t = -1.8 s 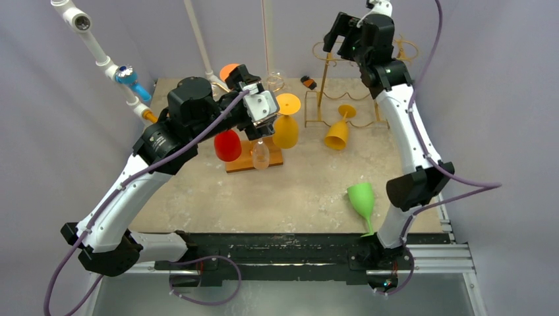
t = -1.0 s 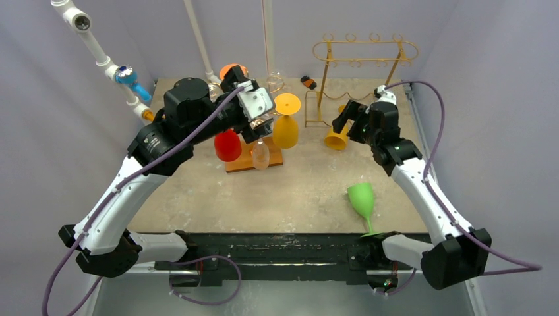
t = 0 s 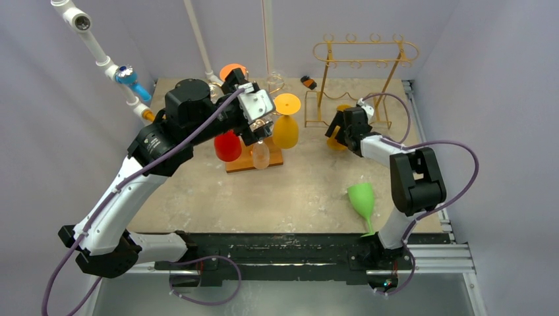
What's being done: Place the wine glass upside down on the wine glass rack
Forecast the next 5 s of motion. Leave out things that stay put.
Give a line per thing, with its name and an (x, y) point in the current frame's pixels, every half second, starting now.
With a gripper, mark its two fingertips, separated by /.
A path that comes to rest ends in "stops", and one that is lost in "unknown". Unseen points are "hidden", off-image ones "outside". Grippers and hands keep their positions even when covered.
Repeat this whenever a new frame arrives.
yellow wine glass: (340, 129) (342, 121) (345, 125) (350, 131) (353, 107) (356, 89) (354, 89) (353, 89) (353, 87) (351, 83) (350, 78)
robot's left gripper: (256, 86)/(273, 121) (254, 86)/(272, 121) (257, 92)/(273, 127) (265, 94)/(279, 130) (264, 94)/(278, 130) (263, 95)/(277, 130) (263, 95)/(277, 130) (262, 94)/(276, 130) stops
robot's right gripper: (330, 132)/(350, 141) (333, 127)/(350, 135) (335, 139)/(352, 144) (339, 151)/(355, 149) (345, 118)/(365, 115) (345, 103)/(366, 101) (343, 102)/(363, 100) (343, 103)/(364, 102) (342, 101)/(363, 100) (340, 101)/(366, 99) (342, 100)/(369, 99)

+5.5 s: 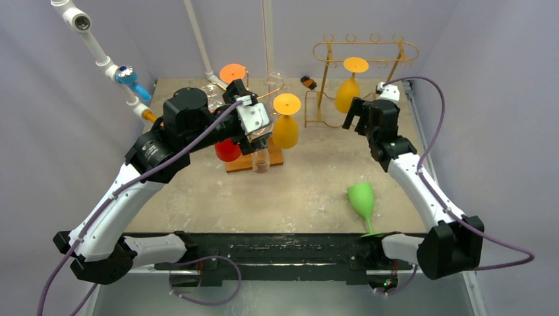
green wine glass: (363, 205) (363, 205) (363, 205) (359, 208) (352, 212) (346, 213) (333, 216) (319, 215) (305, 212) (297, 211) (296, 210)
robot's left gripper: (257, 96)/(272, 132) (257, 99)/(270, 135) (257, 98)/(270, 135) (255, 98)/(269, 135) (254, 98)/(268, 135) (250, 97)/(265, 134) (249, 97)/(264, 135) (252, 95)/(267, 132) (252, 95)/(267, 133) (252, 97)/(266, 135) (250, 102)/(263, 140)
robot's right gripper: (349, 117)/(375, 123) (348, 168)/(374, 175) (350, 179)/(374, 187) (358, 182)/(363, 184) (342, 172)/(359, 177) (331, 198)/(356, 200) (317, 201)/(342, 203) (312, 180)/(337, 183) (303, 208)/(328, 209) (290, 225)/(314, 222) (294, 204)/(314, 204)

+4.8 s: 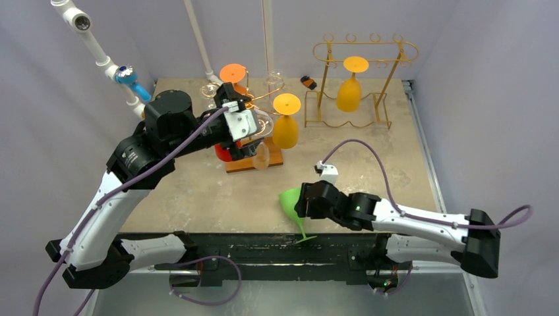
green wine glass: (295, 210) (296, 210) (297, 206) (298, 193) (287, 181) (277, 175) (276, 176) (276, 176) (265, 175) (264, 175) (262, 164)
robot's left gripper: (251, 100)/(264, 138) (250, 103)/(263, 141) (250, 103)/(263, 141) (253, 111)/(262, 150) (249, 131)/(248, 165) (258, 121)/(254, 166) (250, 147)/(242, 186) (235, 156)/(228, 201) (247, 134)/(245, 180) (258, 150)/(254, 172) (256, 145)/(256, 147)
robot's right gripper: (296, 207)/(311, 207) (285, 218)/(309, 214) (292, 218)/(303, 217) (298, 209)/(302, 209) (307, 194)/(310, 193) (292, 193)/(294, 188) (284, 188)/(284, 181) (293, 184)/(293, 178) (286, 181)/(286, 176) (283, 179)/(283, 174) (275, 174)/(286, 138)

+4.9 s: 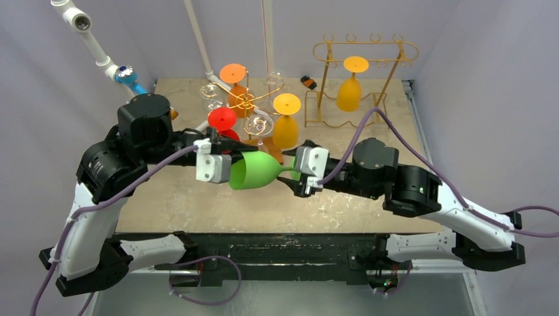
green wine glass: (261, 170) (266, 124) (260, 98) (244, 95) (238, 100) (242, 101) (276, 87) (348, 63) (388, 87) (388, 93) (384, 89)
robot's left gripper: (258, 149)/(257, 151) (248, 113)/(249, 114) (245, 103)/(245, 103) (227, 111)/(229, 111) (223, 117)/(225, 117) (220, 119)/(221, 119) (227, 114)/(243, 119) (205, 80)/(229, 114) (187, 65)/(221, 104) (214, 76)/(240, 114) (221, 86)/(245, 123)
robot's right gripper: (277, 176)/(283, 151) (282, 133)/(305, 95) (252, 147)/(270, 120) (263, 122)/(268, 92) (235, 143)/(223, 111) (231, 131)/(214, 105) (270, 108)/(266, 86) (331, 80)/(354, 76) (375, 99)/(398, 103) (374, 105)/(396, 107) (369, 100)/(390, 102)

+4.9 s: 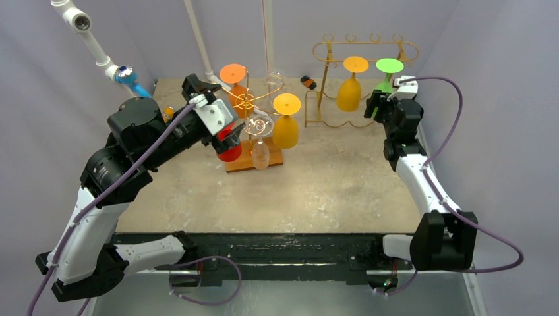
green wine glass: (383, 89) (385, 85) (384, 83) (382, 84) (380, 85) (378, 86) (376, 86) stops
robot's left gripper: (221, 86)/(244, 122) (222, 87)/(246, 123) (227, 90)/(249, 126) (228, 91)/(249, 126) (227, 92)/(249, 127) (226, 92)/(248, 127) (227, 93)/(248, 128) (227, 94)/(248, 128) (228, 97)/(249, 131) (228, 128)/(241, 162) (220, 167)/(225, 194)
robot's right gripper: (370, 100)/(391, 102) (371, 96)/(392, 98) (369, 92)/(389, 94) (368, 93)/(388, 95) (366, 93)/(386, 95) (365, 95)/(384, 96) (363, 96)/(382, 98) (360, 95)/(385, 97) (367, 102)/(392, 107) (328, 123)/(350, 121) (314, 149)/(329, 148)

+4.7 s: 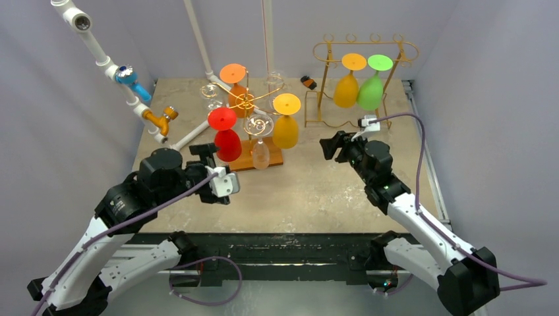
wooden-based gold rack with glasses: (251, 127) (251, 127) (251, 127) (251, 127) (251, 127) (251, 127) (251, 127) (251, 127) (253, 126) (257, 125) (265, 125)
robot's left gripper: (221, 148)/(229, 180) (218, 174)/(222, 198) (205, 176)/(210, 196) (192, 177)/(203, 194) (196, 180)/(201, 185) (206, 171)/(210, 173) (214, 169)/(219, 171) (218, 158)/(223, 160) (221, 156)/(225, 158) (225, 154)/(230, 156) (233, 153)/(237, 156)
robot's right gripper: (321, 140)/(338, 138) (311, 148)/(325, 148) (311, 151)/(325, 151) (311, 150)/(325, 151) (311, 151)/(325, 151) (310, 153)/(323, 153) (309, 154)/(322, 155) (305, 157)/(316, 158) stops

